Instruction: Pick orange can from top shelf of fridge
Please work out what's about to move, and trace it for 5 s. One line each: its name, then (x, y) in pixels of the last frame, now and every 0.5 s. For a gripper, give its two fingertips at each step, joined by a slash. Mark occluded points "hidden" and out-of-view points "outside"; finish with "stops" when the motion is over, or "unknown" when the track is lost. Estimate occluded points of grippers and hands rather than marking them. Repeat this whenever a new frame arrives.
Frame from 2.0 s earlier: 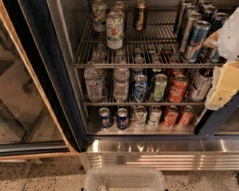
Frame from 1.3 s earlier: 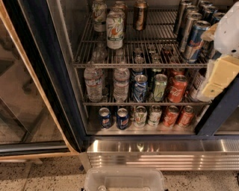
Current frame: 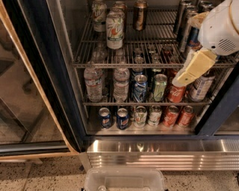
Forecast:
robot gripper: (175, 84)/(189, 22) (157, 72)/(174, 10) (145, 62)/(156, 3) (144, 62)/(157, 2) (133, 67)/(152, 9) (117, 74)/(144, 20) (112, 69)/(146, 15) (110, 68)/(145, 16) (106, 63)/(147, 18) (104, 60)/(148, 22) (96, 58)/(142, 21)

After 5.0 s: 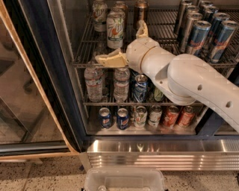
robot gripper: (96, 58)/(142, 21) (101, 59)/(146, 21) (105, 58)/(153, 23) (105, 57)/(154, 23) (106, 51)/(156, 19) (108, 42)/(159, 15) (111, 36)/(164, 13) (114, 35)/(166, 12) (118, 34)/(168, 13) (118, 28)/(169, 9) (119, 24)/(170, 6)

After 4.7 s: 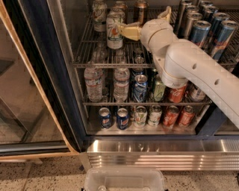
robot gripper: (118, 26)/(169, 7) (119, 23)/(171, 5) (121, 20)/(173, 3) (122, 17)/(175, 1) (123, 17)/(176, 1) (124, 18)/(176, 4) (125, 18)/(176, 6) (126, 19)/(175, 7) (126, 19)/(175, 7) (126, 18)/(174, 6) (127, 17)/(175, 6)

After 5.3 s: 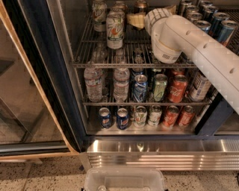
robot gripper: (127, 16)/(175, 6) (128, 14)/(175, 4) (128, 13)/(174, 3) (129, 13)/(174, 3) (130, 13)/(173, 3) (133, 12)/(171, 3) (136, 11)/(170, 4) (131, 12)/(159, 6) (130, 12)/(154, 7) (134, 10)/(150, 8) (134, 10)/(150, 8)

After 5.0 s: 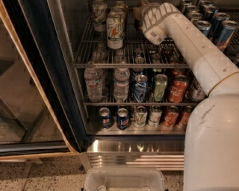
orange can: (142, 15) (143, 14) (143, 14) (143, 14) (142, 15) (142, 16) (143, 18) (145, 18) (145, 17) (147, 16) (147, 16)
robot gripper: (134, 10)/(150, 8) (135, 10)/(151, 8) (134, 9)/(152, 7) (134, 9)/(151, 7) (133, 9)/(151, 7) (133, 10)/(151, 8) (134, 11)/(153, 10) (136, 10)/(154, 9) (136, 9)/(155, 8) (137, 8)/(157, 7) (137, 7)/(158, 6)

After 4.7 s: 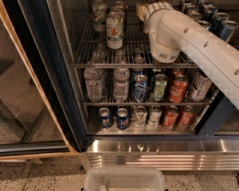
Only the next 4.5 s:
orange can: (148, 16) (147, 16) (148, 17) (148, 19) (147, 21) (147, 23) stops
robot gripper: (138, 7)/(158, 7) (137, 7)/(158, 6) (137, 7)/(159, 7) (138, 9)/(160, 9) (137, 11)/(160, 11) (136, 13)/(160, 13) (136, 13)/(161, 13) (136, 13)/(162, 13) (136, 13)/(162, 14) (136, 13)/(161, 15)

